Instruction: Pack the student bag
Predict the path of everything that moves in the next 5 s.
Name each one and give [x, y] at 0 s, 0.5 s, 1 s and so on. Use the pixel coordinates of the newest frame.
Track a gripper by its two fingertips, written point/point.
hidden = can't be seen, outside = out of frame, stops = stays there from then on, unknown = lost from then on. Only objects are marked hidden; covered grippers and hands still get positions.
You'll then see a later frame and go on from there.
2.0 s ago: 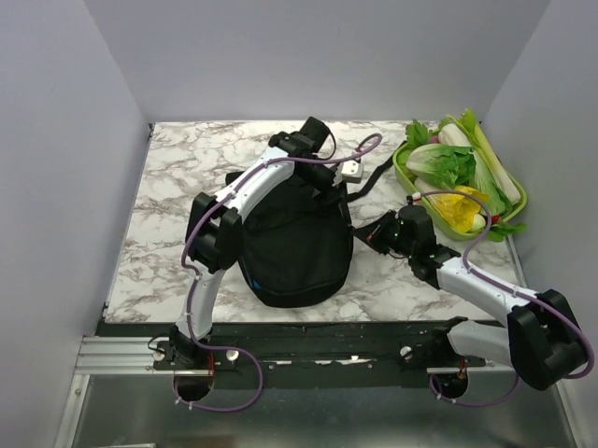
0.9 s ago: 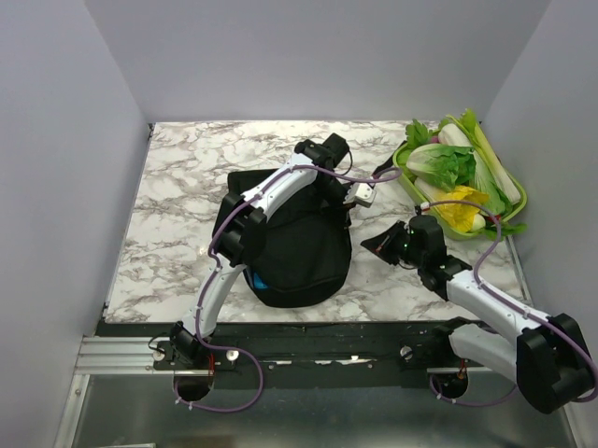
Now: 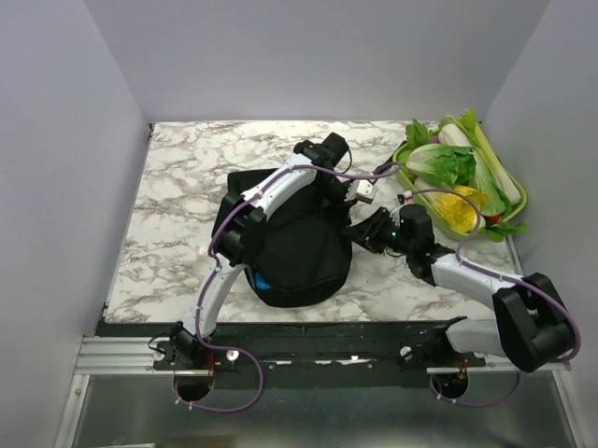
robot's left gripper: [347, 220]/[347, 220] [346, 221]/[346, 221] [346, 220]/[346, 220] [347, 220]/[347, 220] [347, 220]/[347, 220] [347, 220]/[347, 220] [355, 213]/[348, 228] [350, 221]/[346, 230] [347, 224]/[347, 224] [350, 210]/[350, 210] [352, 208]/[352, 208]
robot's right gripper: [344, 231]/[348, 236] [343, 237]/[348, 242] [349, 238]/[357, 245] [342, 236]/[346, 240] [340, 235]/[340, 235] [345, 238]/[345, 238] [355, 237]/[355, 237] [361, 241]/[361, 241] [366, 246]/[366, 246] [366, 243]/[375, 250] [363, 232]/[375, 240]

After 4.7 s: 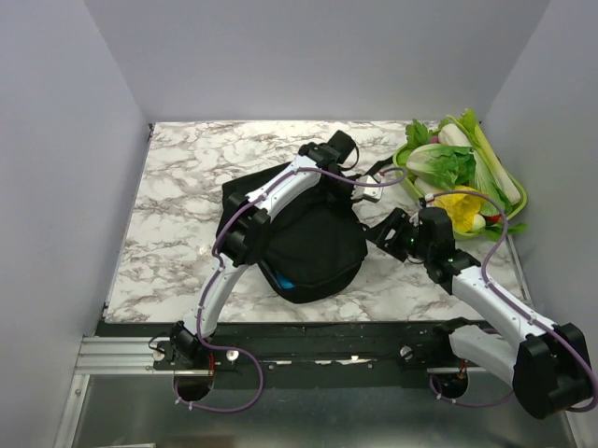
black backpack: [294, 231] [294, 231] [294, 231] [294, 231] [294, 231] [294, 231] [295, 231] [289, 230] [283, 230] [274, 234] [275, 235]
robot's left gripper: [350, 210]/[350, 210] [352, 208]/[352, 208] [352, 209]/[352, 209] [352, 209]/[352, 209] [352, 209]/[352, 209] [352, 209]/[352, 209] [358, 208]/[358, 208] [355, 194]/[355, 194] [319, 179]/[319, 179] [352, 175]/[352, 186] [345, 210]/[341, 216]
robot's right gripper: [364, 233]/[378, 244] [364, 231]/[372, 237] [361, 219]/[366, 222] [360, 222]/[366, 225] [360, 226]/[363, 228] [363, 227]/[363, 227] [370, 233]/[370, 233] [365, 249]/[365, 249] [361, 233]/[361, 233] stops

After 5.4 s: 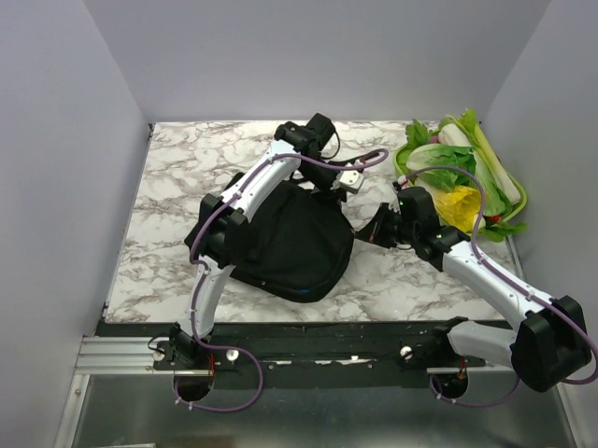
black backpack: [276, 236] [276, 236] [276, 236] [280, 235] [287, 232] [289, 233] stops
robot's left gripper: [345, 204]/[341, 211] [347, 212]/[343, 220] [348, 218]/[344, 226] [352, 214]/[352, 214] [350, 199]/[350, 199] [326, 170]/[332, 184] [370, 205]/[367, 223] [361, 218]/[361, 218] [358, 199]/[358, 199] [355, 190]/[355, 190] [343, 178]/[343, 178]
robot's right gripper: [357, 235]/[357, 235] [358, 235]/[358, 235] [358, 236]/[358, 236] [360, 235]/[360, 235] [363, 228]/[363, 228] [359, 249]/[359, 249] [361, 250]/[361, 250] [361, 248]/[361, 248] [360, 233]/[360, 233] [356, 241]/[364, 244] [375, 236]/[377, 237]

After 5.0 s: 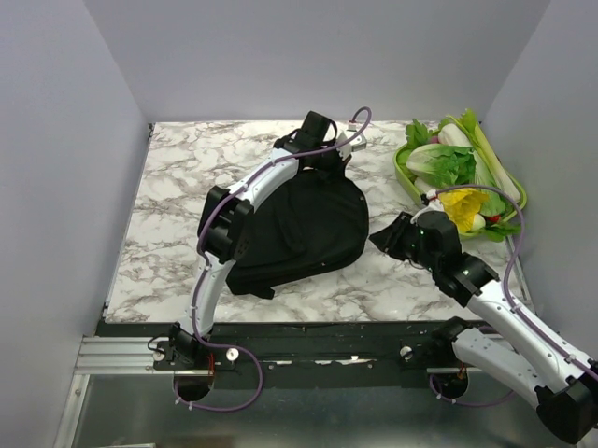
robot's left gripper: [343, 178]/[343, 178] [342, 174]/[346, 183] [337, 171]/[348, 192] [331, 180]/[343, 201] [342, 225]/[348, 250] [337, 225]/[345, 252] [341, 231]/[347, 253] [337, 233]/[337, 233] [326, 225]/[326, 225] [324, 227]/[324, 227] [327, 244]/[328, 256]
robot's right gripper: [373, 236]/[377, 238] [371, 236]/[371, 236] [355, 229]/[355, 229] [340, 224]/[340, 224] [360, 229]/[364, 230] [381, 241]/[385, 243] [380, 247]/[385, 249] [375, 246]/[383, 251] [356, 230]/[366, 235] [366, 235]/[368, 235] [368, 224]/[379, 228]

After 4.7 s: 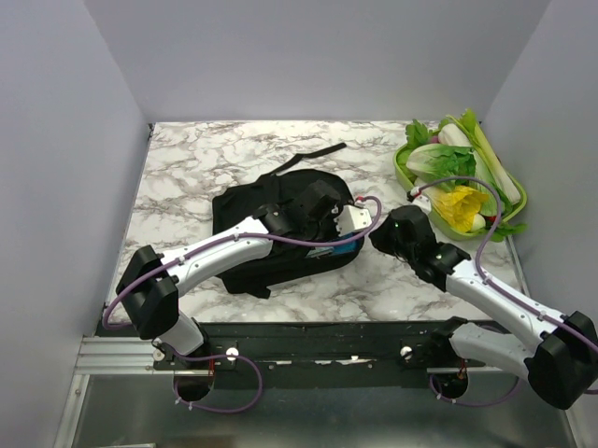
robot's left gripper: [327, 231]/[327, 233] [324, 251]/[325, 263] [322, 252]/[323, 264] [323, 251]/[324, 263] [338, 212]/[341, 241] [340, 183]/[346, 204] [349, 183]/[351, 196] [346, 195]/[346, 196] [349, 192]/[349, 192] [348, 186]/[348, 186] [340, 173]/[340, 173]
robot's right gripper: [371, 234]/[373, 235] [362, 203]/[373, 207] [351, 211]/[358, 213] [352, 217]/[356, 218] [357, 216]/[357, 216] [359, 217]/[359, 217] [361, 223]/[361, 223] [362, 223]/[362, 223] [363, 232]/[363, 232] [354, 250]/[354, 250] [349, 268]/[349, 268]

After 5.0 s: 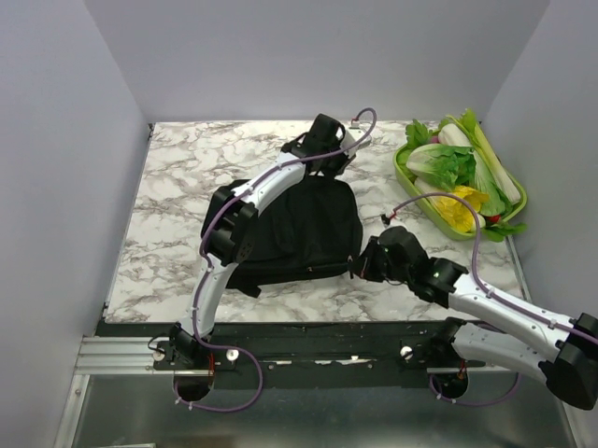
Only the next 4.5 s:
robot's left gripper: [340, 172]/[340, 172] [325, 176]/[329, 183] [358, 222]/[359, 237] [351, 221]/[360, 242] [359, 239]/[360, 239] [372, 224]/[372, 224] [372, 209]/[372, 209] [373, 203]/[373, 203] [352, 217]/[355, 221] [318, 211]/[330, 233]
robot's right gripper: [349, 268]/[349, 268] [346, 253]/[346, 253] [356, 266]/[356, 266] [356, 267]/[356, 267] [357, 267]/[357, 267] [354, 262]/[354, 262] [344, 261]/[344, 261] [326, 266]/[326, 266] [330, 251]/[353, 251] [363, 227]/[392, 231]

